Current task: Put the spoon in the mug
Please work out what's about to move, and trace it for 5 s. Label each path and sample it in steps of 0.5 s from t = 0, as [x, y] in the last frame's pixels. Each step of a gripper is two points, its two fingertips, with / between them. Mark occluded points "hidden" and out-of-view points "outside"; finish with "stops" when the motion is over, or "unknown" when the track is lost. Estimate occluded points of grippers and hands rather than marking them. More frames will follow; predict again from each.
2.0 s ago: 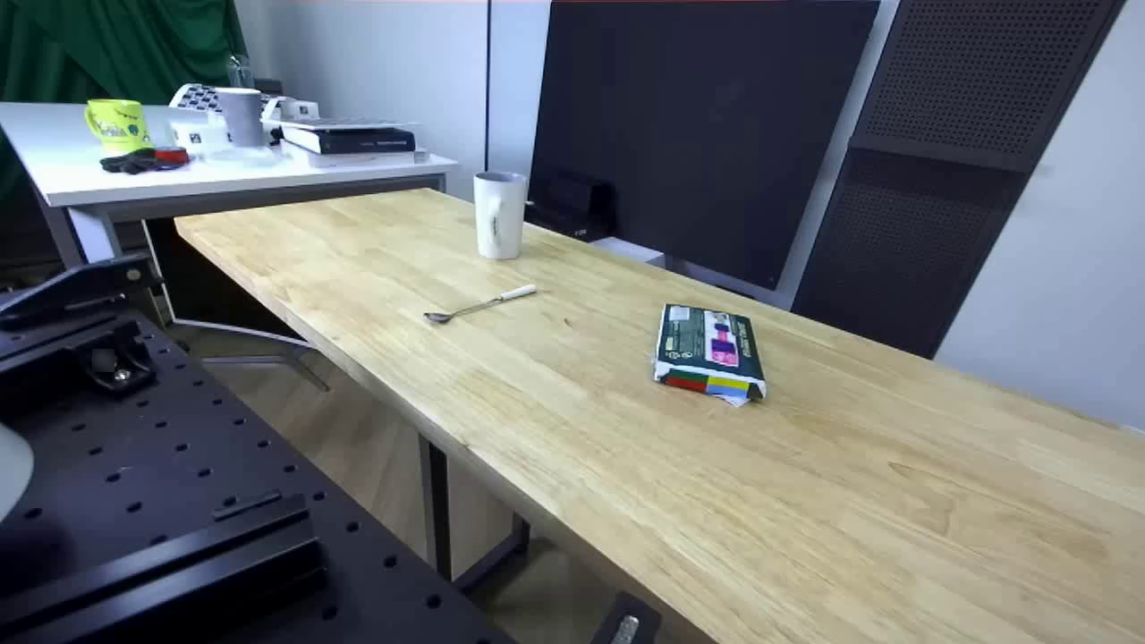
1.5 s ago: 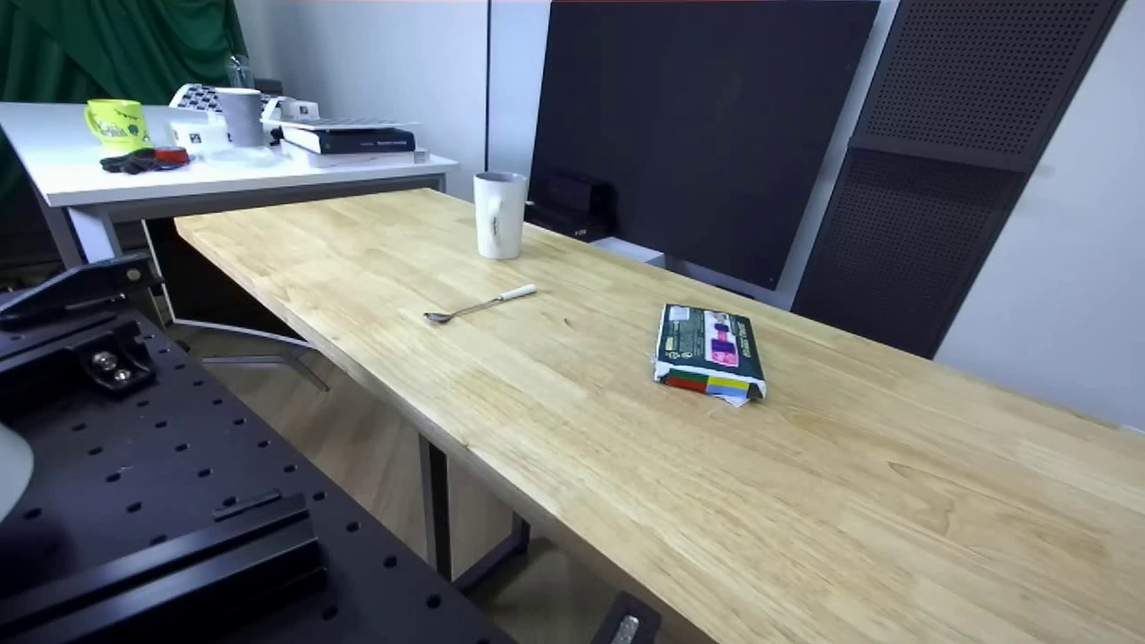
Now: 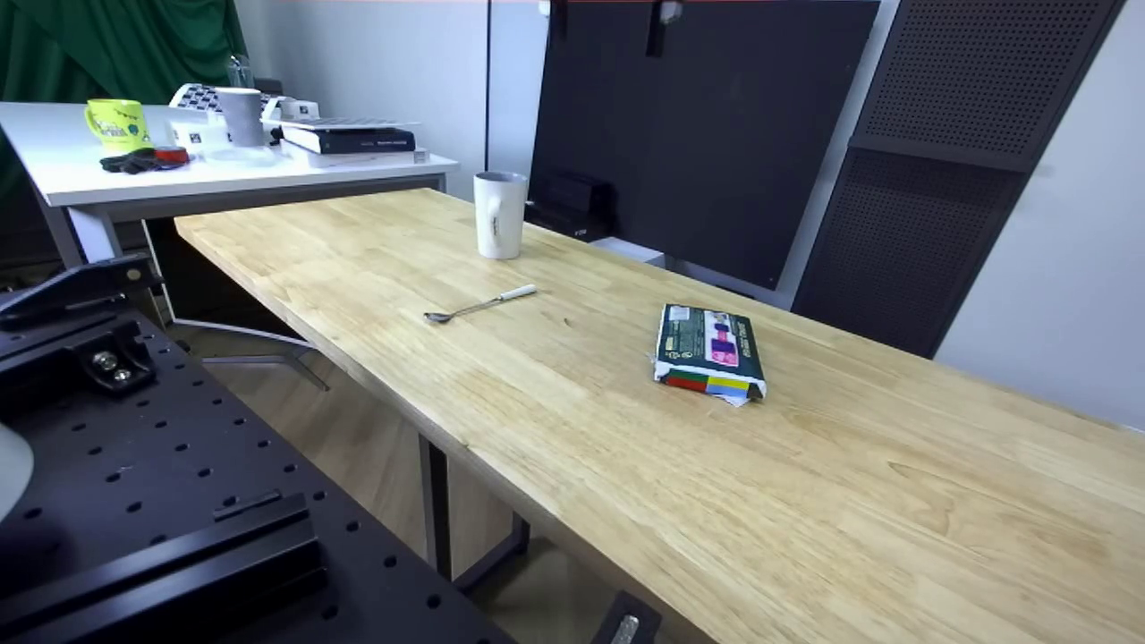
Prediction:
gripper: [650, 56]/[562, 52] [608, 131]/[541, 121] [569, 168]/[518, 154] [543, 193]/[499, 176] [539, 207]/[496, 190] [539, 208]/[496, 191] [554, 212]/[512, 194] [549, 223]/[508, 203] [547, 245]/[509, 224] [547, 264]/[509, 242] [543, 282]/[506, 260]

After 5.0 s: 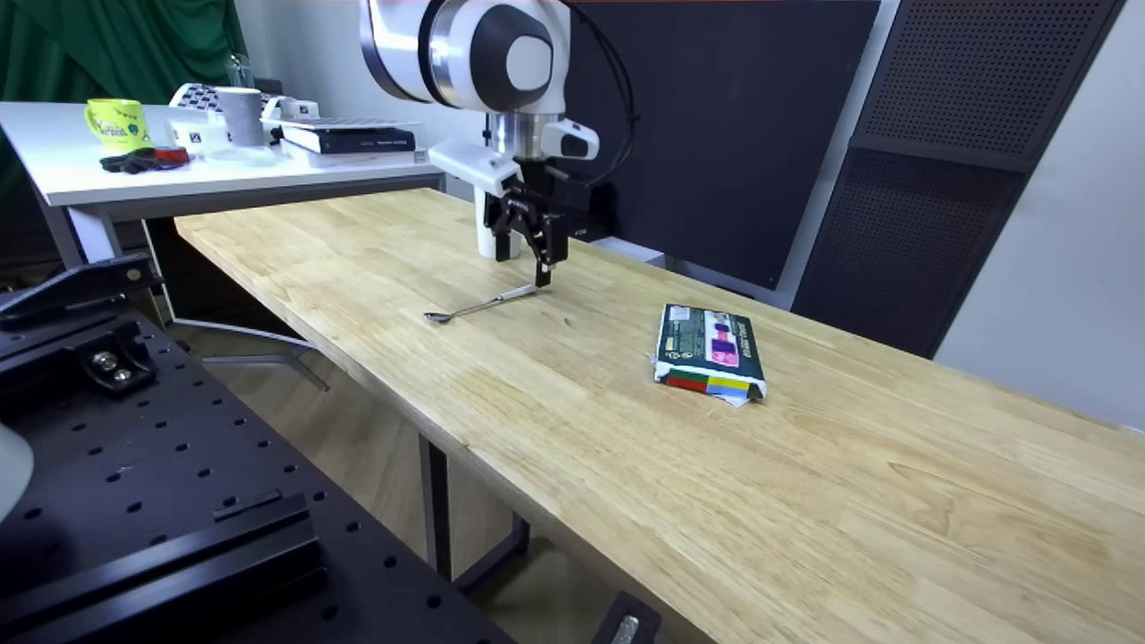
metal spoon with white handle: [481, 304] [481, 304] [481, 304] [500, 297] [544, 227] [570, 143] [574, 93] [569, 76] [549, 105] [540, 133] [531, 154]
gripper: [543, 282]/[506, 260] [538, 295]/[506, 274] [536, 294]/[521, 284] [554, 288]/[548, 284] [605, 211]/[598, 209] [619, 115]/[611, 113] [621, 38]/[615, 35] [610, 33]/[604, 29] [581, 63]/[576, 59] [576, 90]/[570, 87] [567, 110]/[562, 107]

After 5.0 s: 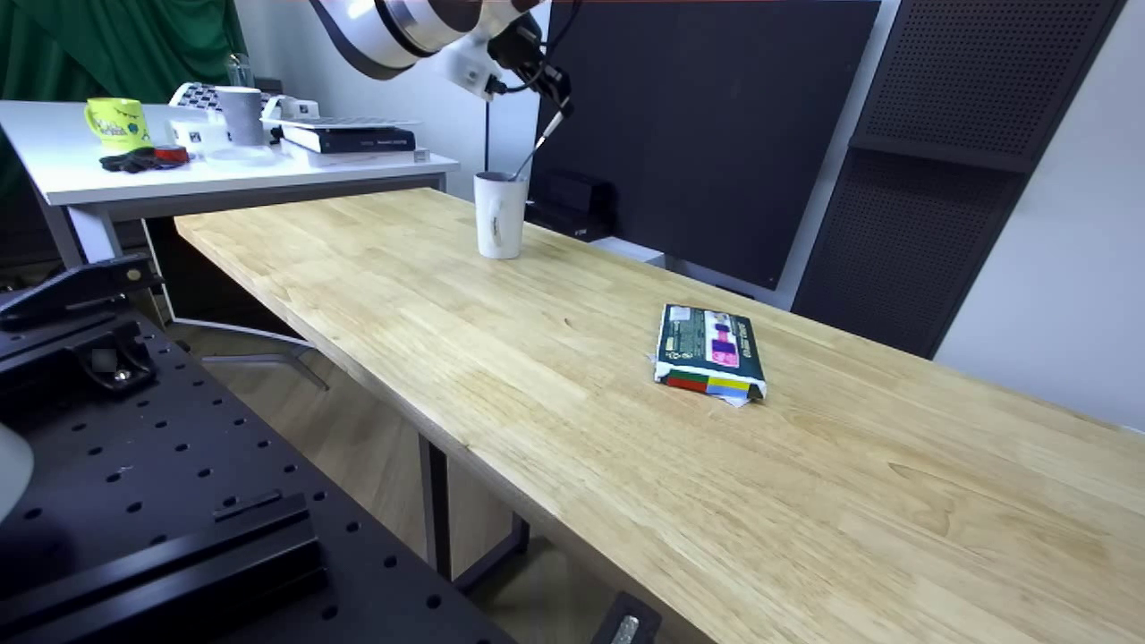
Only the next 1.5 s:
metal spoon with white handle: [531, 154] [526, 164] [517, 183] [510, 197]
gripper: [567, 110]/[562, 107] [561, 121]/[556, 118] [564, 124]/[546, 115] [572, 74]/[537, 66]

